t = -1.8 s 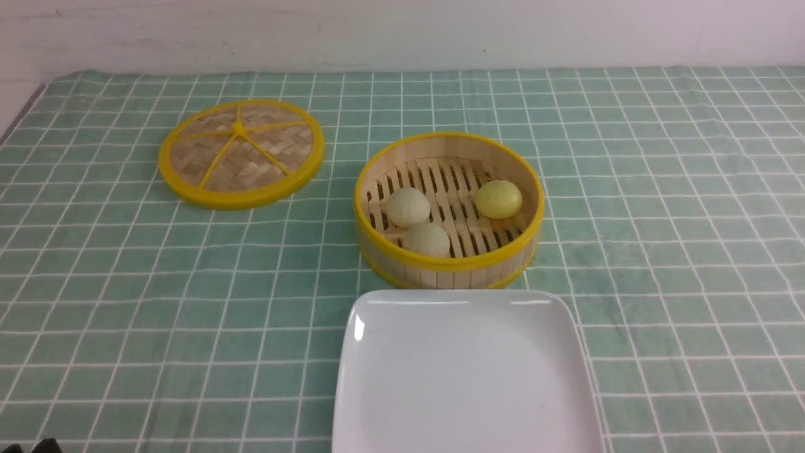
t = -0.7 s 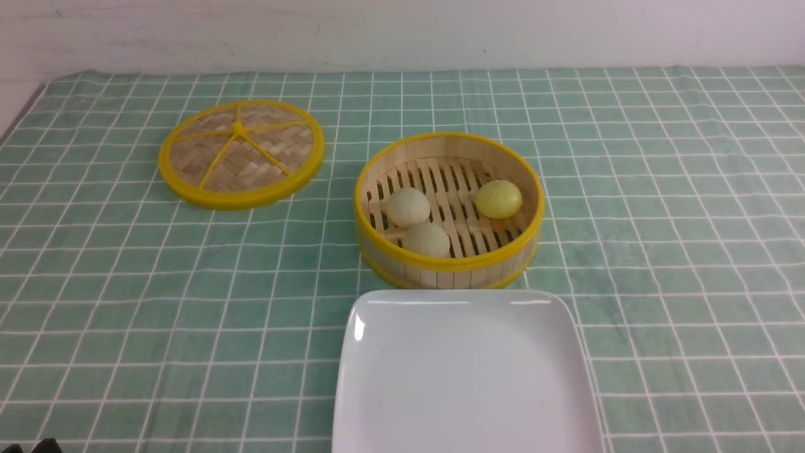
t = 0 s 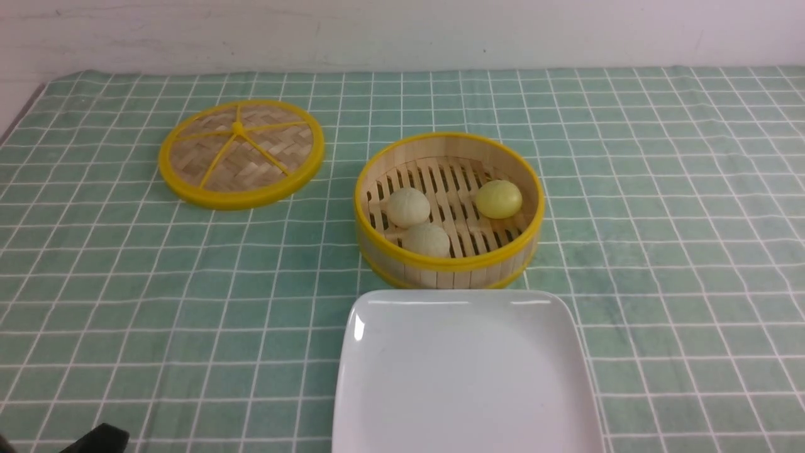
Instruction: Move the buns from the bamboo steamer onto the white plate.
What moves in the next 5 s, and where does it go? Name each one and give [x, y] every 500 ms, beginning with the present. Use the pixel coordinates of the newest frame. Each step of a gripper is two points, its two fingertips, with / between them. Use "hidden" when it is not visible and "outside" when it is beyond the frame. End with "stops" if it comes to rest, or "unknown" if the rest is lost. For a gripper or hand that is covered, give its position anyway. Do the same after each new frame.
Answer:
yellow bun: [498, 199] [498, 199] [498, 199] [499, 200] [499, 202] [500, 214] [500, 274] [501, 333] [502, 369] stops
robot's left gripper: outside/[111, 437] outside [113, 446]/[113, 446] [183, 446]/[184, 446] [183, 439]/[185, 439] [183, 438]/[186, 437] [178, 414]/[183, 412] [176, 410]/[181, 407] [170, 434]/[177, 432] [162, 428]/[170, 426] [252, 266]/[261, 264]
robot's right gripper: outside outside [784, 362]/[786, 362] [502, 273]/[503, 272] [495, 183]/[518, 171] [502, 198]/[504, 197] [514, 294]/[517, 293] [490, 358]/[510, 347] [583, 252]/[596, 242] outside outside

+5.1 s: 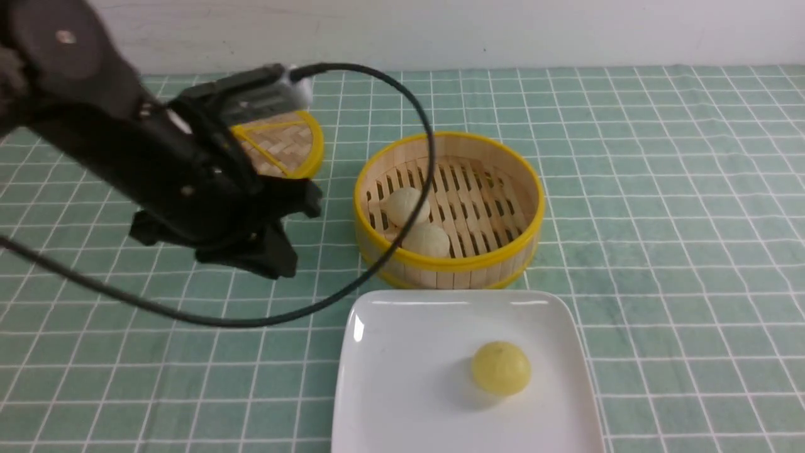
white bun: [426, 242] [426, 242] [429, 240] [386, 154] [384, 234] [421, 369] [419, 376] stops
white bun: [407, 208] [407, 208] hidden hidden [407, 208] hidden hidden hidden [407, 208] [407, 211] [404, 172]
robot's left gripper: [280, 267]/[291, 265] [404, 215]/[441, 220] [428, 226]/[446, 228] [407, 82]/[410, 82] [383, 253]/[387, 254] [412, 333]/[442, 338] [410, 224]/[430, 228] [379, 166]/[380, 165] [391, 162]/[416, 161] [395, 197]/[417, 195] [414, 169]/[417, 169]

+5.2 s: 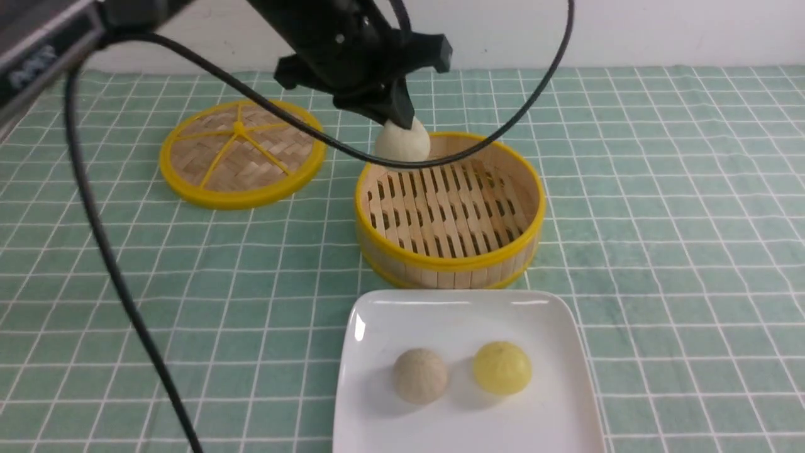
white bun: [402, 143] [470, 410] [482, 451] stops
robot's left gripper: [408, 121]/[410, 121] [483, 371]/[486, 373] [498, 438]/[505, 441] [478, 358]/[517, 379] [475, 305]/[487, 311] [473, 306]/[473, 306] [471, 306]/[472, 307] [471, 306]/[473, 307] [466, 293]/[470, 295] [411, 221]/[416, 224] [387, 224]/[392, 226]

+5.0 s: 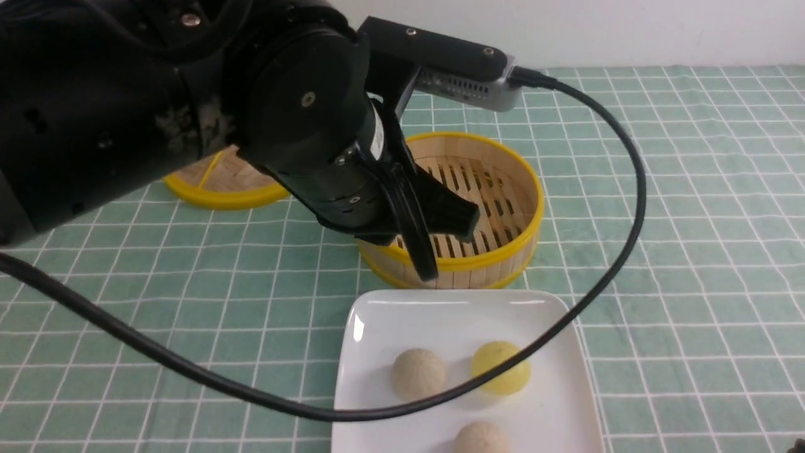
robot's left gripper: [390, 223]/[395, 225] [251, 186]/[258, 188] outside [117, 320]/[118, 320] [164, 297]/[166, 298] [192, 341]/[194, 341] [183, 356]/[186, 357] [80, 408]/[86, 409] outside outside outside

